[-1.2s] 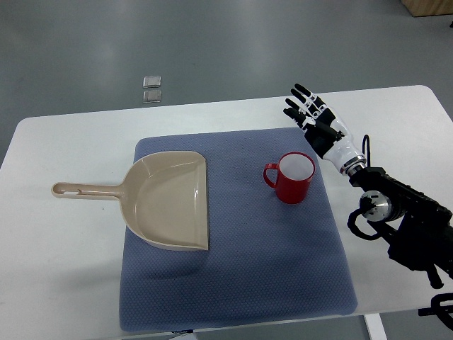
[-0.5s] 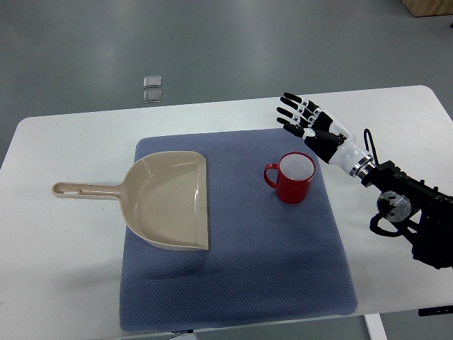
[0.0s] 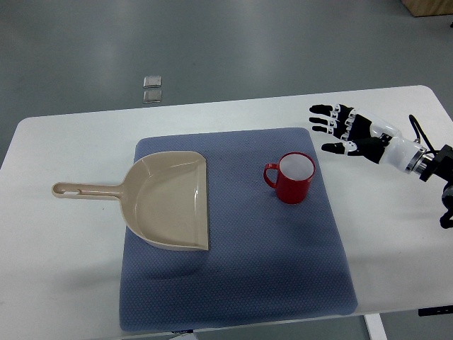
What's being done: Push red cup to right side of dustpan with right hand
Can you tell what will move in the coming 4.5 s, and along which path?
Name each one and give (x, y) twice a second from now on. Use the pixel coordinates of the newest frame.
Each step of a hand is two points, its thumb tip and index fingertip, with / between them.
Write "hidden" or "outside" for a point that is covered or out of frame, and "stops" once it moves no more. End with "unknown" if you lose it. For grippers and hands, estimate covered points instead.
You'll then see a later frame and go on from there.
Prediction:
red cup: (293, 178) (293, 178) (293, 178) (287, 179) (269, 184) (248, 191) (226, 194) (224, 197) (230, 197) (230, 196)
right robot hand: (323, 147)/(313, 128) (313, 173)/(304, 145) (300, 187)/(292, 151) (280, 191)/(274, 151) (258, 195)/(252, 155) (234, 200)/(229, 160) (213, 203)/(207, 162) (211, 199)/(208, 164) (234, 169)/(235, 148) (257, 137)/(257, 122)

